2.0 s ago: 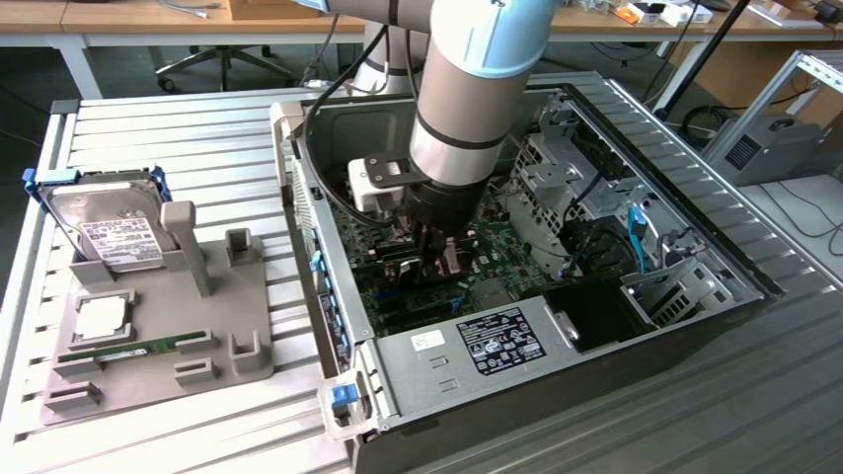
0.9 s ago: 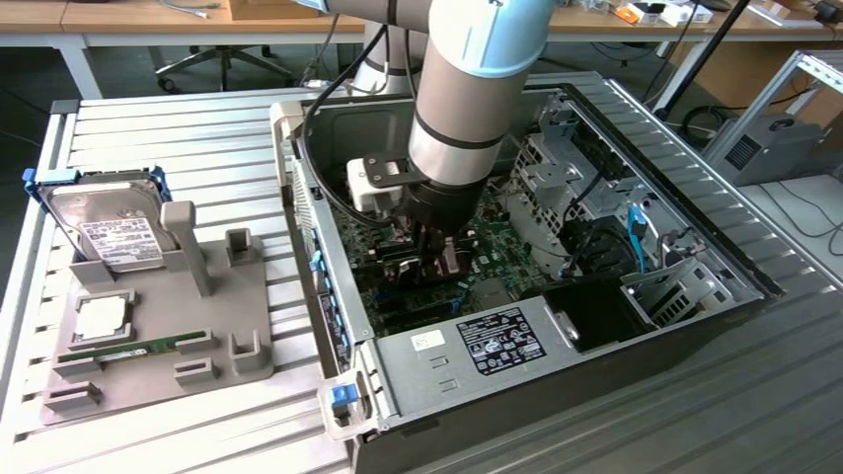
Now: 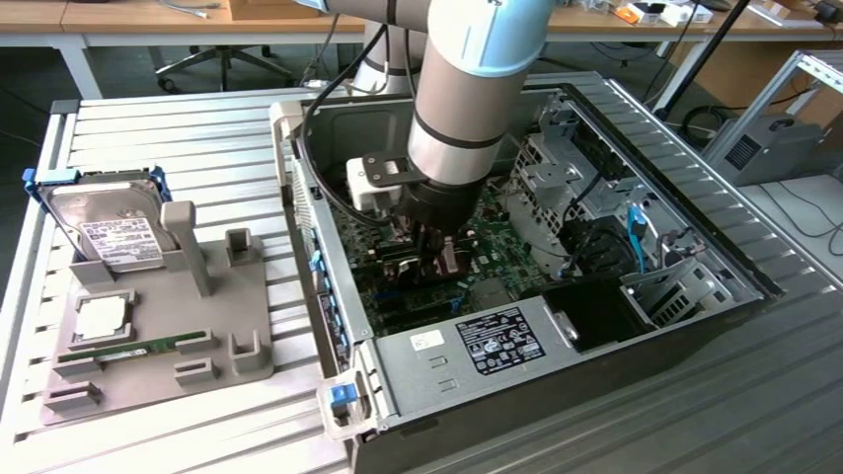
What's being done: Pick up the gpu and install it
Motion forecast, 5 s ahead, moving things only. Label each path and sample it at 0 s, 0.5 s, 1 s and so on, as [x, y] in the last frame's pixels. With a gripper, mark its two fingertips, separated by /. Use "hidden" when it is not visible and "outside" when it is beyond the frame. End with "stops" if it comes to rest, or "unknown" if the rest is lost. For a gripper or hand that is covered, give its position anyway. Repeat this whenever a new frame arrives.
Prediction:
gripper: [416, 264]/[420, 276] [415, 263]/[420, 276] [415, 263]/[420, 276] [415, 263]/[420, 276] [415, 263]/[420, 276] [415, 263]/[420, 276] [415, 263]/[419, 276] [415, 260]/[420, 278] [415, 257]/[421, 275] [417, 248]/[423, 266] [419, 233]/[426, 251]

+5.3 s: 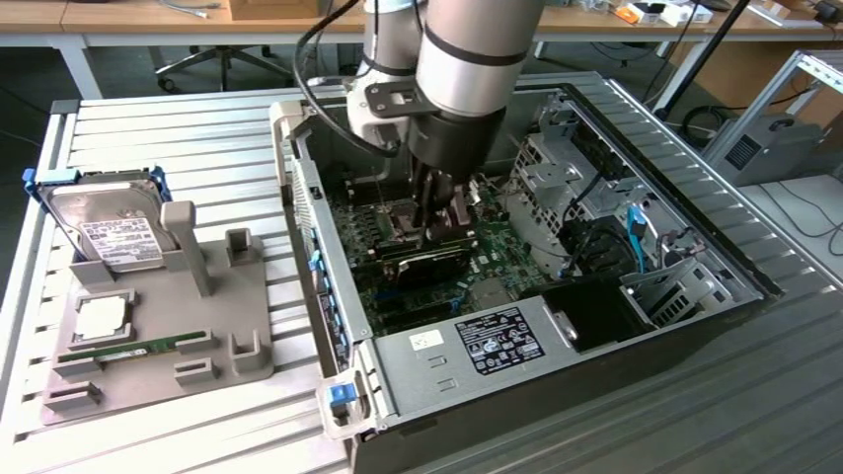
gripper: [421, 223]/[427, 242] [423, 209]/[430, 228] [426, 198]/[433, 217] [427, 192]/[435, 211] [427, 192]/[435, 211] [427, 192]/[435, 211] [428, 196]/[434, 208] [431, 201]/[431, 202] stops

